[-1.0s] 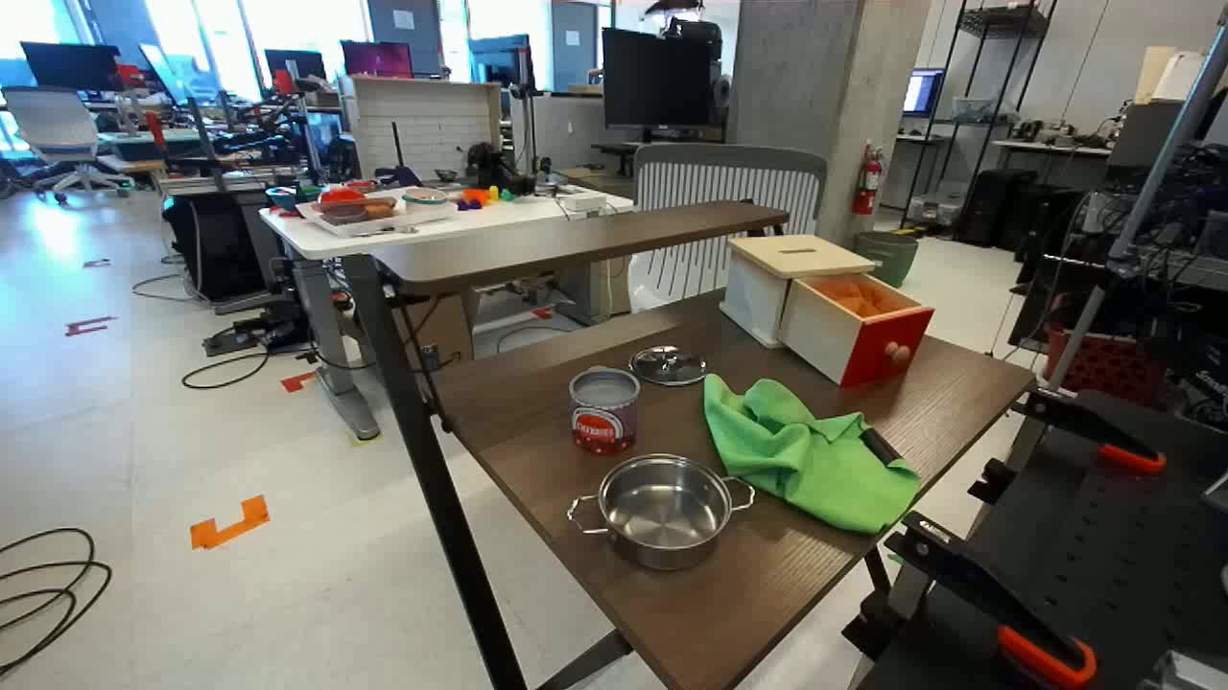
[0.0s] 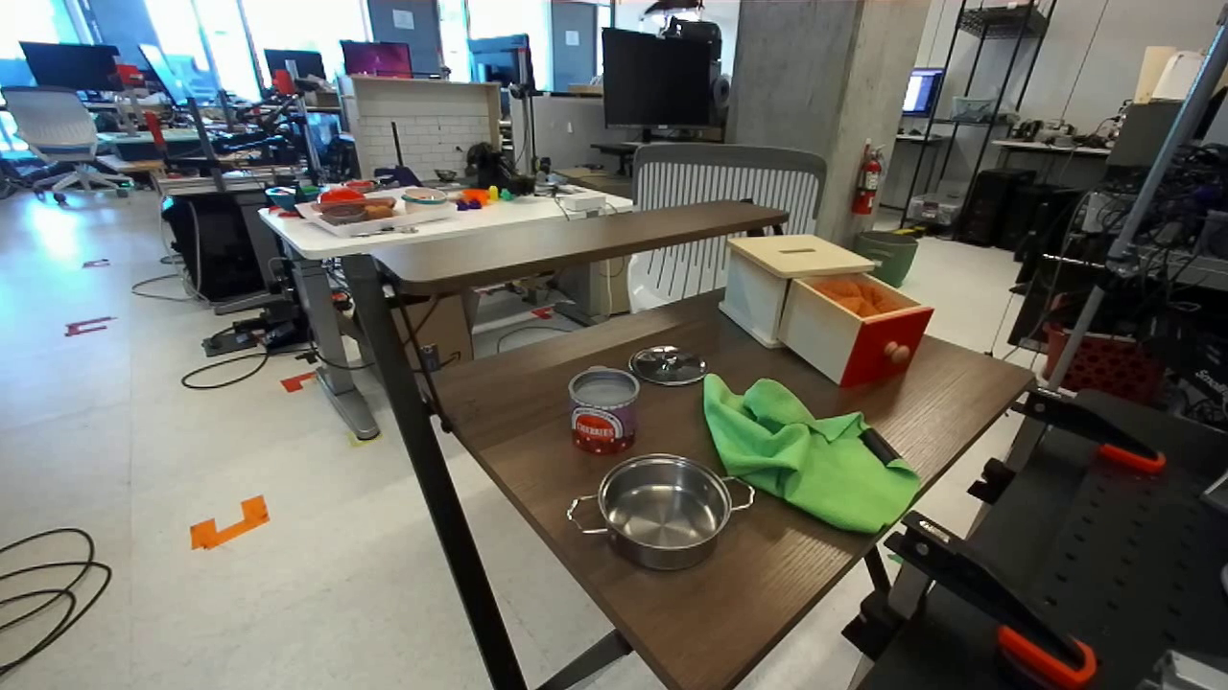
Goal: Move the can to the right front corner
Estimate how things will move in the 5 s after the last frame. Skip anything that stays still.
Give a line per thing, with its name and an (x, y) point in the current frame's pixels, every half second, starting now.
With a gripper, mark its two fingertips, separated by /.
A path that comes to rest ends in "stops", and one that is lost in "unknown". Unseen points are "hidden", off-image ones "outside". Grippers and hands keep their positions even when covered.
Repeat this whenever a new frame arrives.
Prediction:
can with red label: (604, 410) (604, 410) (604, 410) (605, 410) (606, 401) (612, 385) (691, 269) (858, 179) (923, 224) (988, 268) (1031, 305)
gripper: outside (813, 206)/(727, 205) (708, 341)/(623, 358) (645, 369)/(563, 387) (626, 394)/(565, 410) (634, 370)/(576, 385) (711, 253)/(654, 263) (885, 159)/(840, 167) (1012, 183)/(976, 192) (1041, 255)/(1004, 265) (1050, 300)/(1010, 310)

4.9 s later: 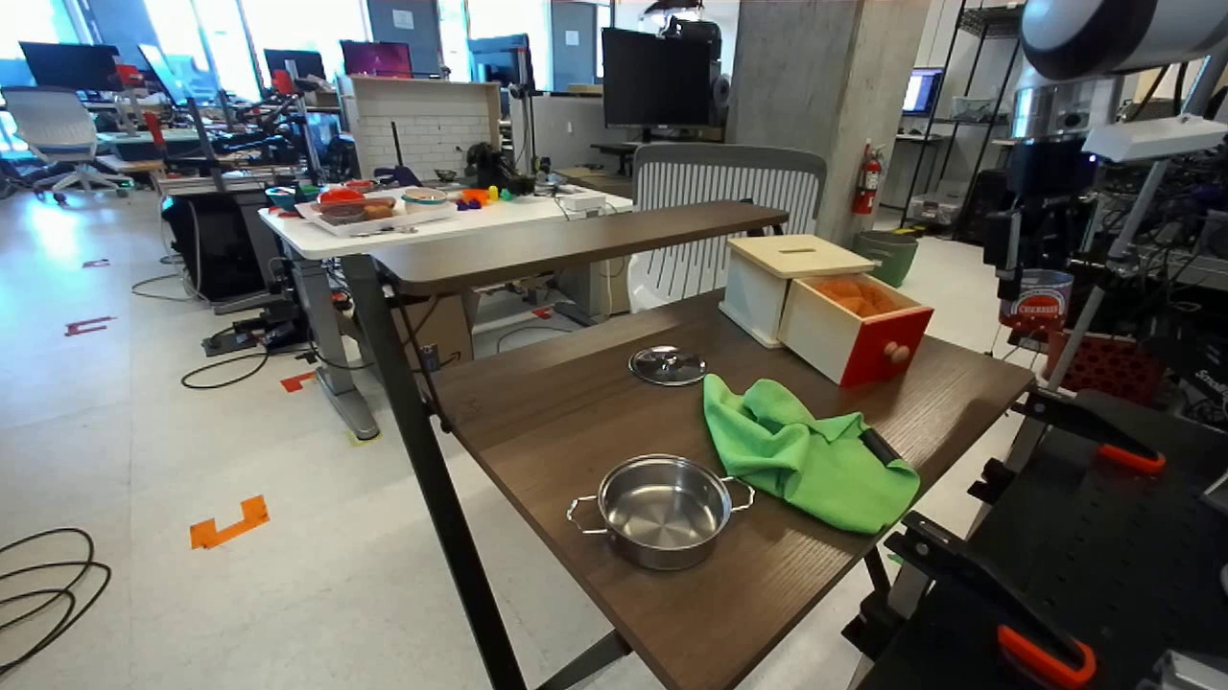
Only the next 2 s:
can with red label: (1036, 301) (1018, 316) (1000, 331) (986, 343) (985, 343)
gripper: (1052, 290)/(1014, 300) (1030, 320)/(987, 331) (1018, 324)/(960, 336) (1005, 314)/(942, 322) (987, 216)/(926, 212)

